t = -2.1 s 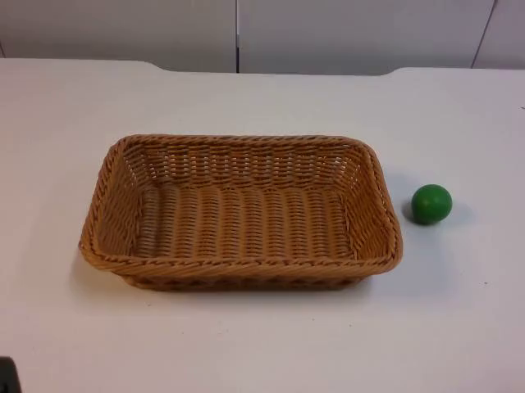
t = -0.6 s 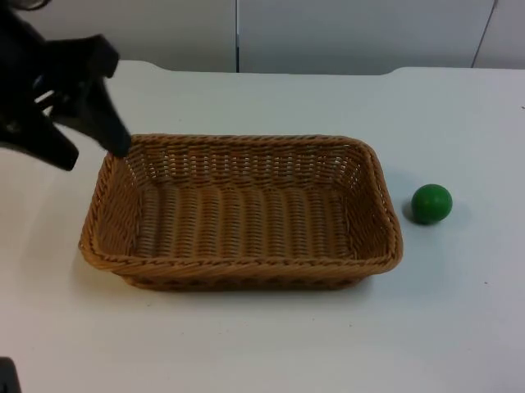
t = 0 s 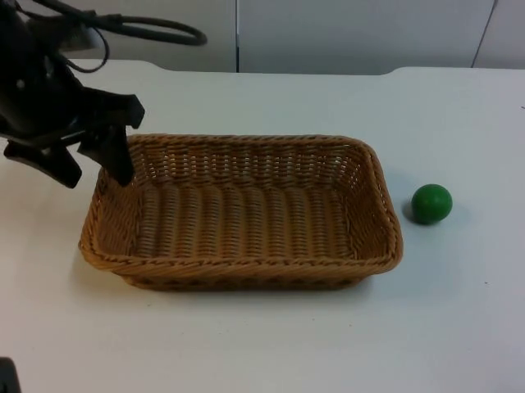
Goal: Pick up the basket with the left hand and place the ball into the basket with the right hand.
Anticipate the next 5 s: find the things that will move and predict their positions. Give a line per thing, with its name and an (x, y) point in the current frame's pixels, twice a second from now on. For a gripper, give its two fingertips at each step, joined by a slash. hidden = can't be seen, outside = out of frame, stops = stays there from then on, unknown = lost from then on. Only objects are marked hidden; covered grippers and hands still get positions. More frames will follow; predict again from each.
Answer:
brown wicker basket: (241, 213) (241, 213) (240, 223) (238, 213) (236, 187) (234, 161) (230, 142) (226, 133) stops
left gripper: (75, 182)/(128, 179) (94, 194)/(122, 192) (104, 193)/(117, 190) (101, 173)/(115, 170) (96, 140)/(111, 135) (91, 107)/(107, 101) (82, 97)/(98, 88) (76, 99)/(89, 87) stops

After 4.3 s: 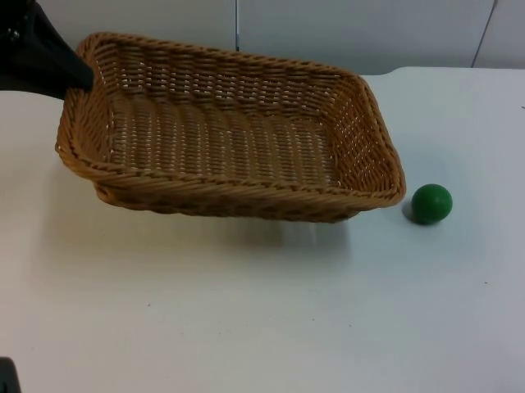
brown wicker basket: (225, 131) (224, 132) (224, 133) (223, 134) (233, 118) (240, 107) stops
left gripper: (76, 97)/(89, 84) (76, 96)/(90, 83) (76, 96)/(90, 83) (76, 96)/(90, 83) (84, 84)/(97, 70) (89, 76)/(102, 61) stops

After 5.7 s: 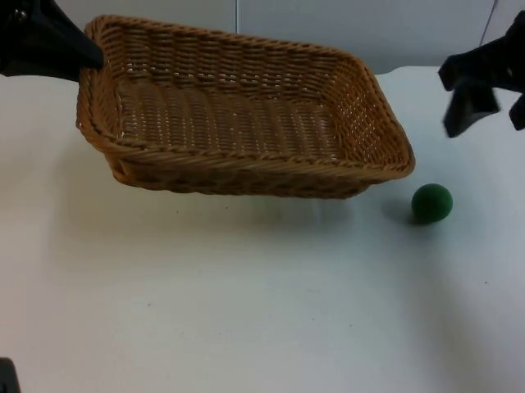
brown wicker basket: (238, 111) (237, 112) (233, 115) (229, 119) (230, 119) (231, 118) (231, 118) (231, 118) (231, 118) (229, 120) (227, 122)
green ball: (431, 204) (431, 204) (431, 204) (432, 205) (444, 153) (433, 41) (298, 30) (249, 79) (238, 79) (263, 107) (296, 142)
right gripper: (449, 132)/(514, 124) (416, 183)/(494, 176) (402, 194)/(474, 190) (404, 200)/(461, 198) (421, 148)/(465, 146) (411, 37)/(456, 34) (276, 22)/(321, 23) (225, 71)/(270, 71) (215, 72)/(261, 73) outside outside

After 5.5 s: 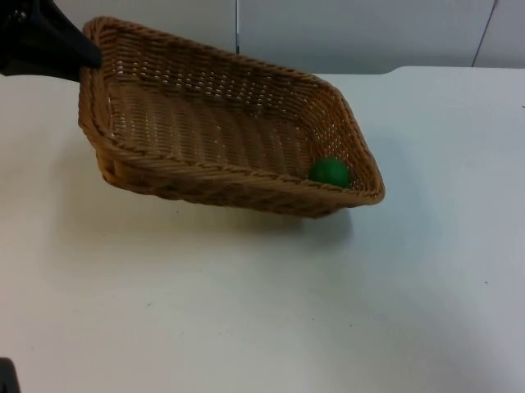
brown wicker basket: (224, 124) (222, 125) (230, 129) (266, 140) (271, 188) (267, 206) (265, 210) stops
green ball: (329, 177) (323, 174) (332, 184) (375, 196) (372, 220) (362, 226) (357, 226) stops
left gripper: (89, 77)/(99, 62) (89, 77)/(99, 62) (95, 79)/(106, 65) (120, 96)/(132, 83) (131, 151)/(142, 139) (121, 180)/(149, 146) outside outside outside outside outside

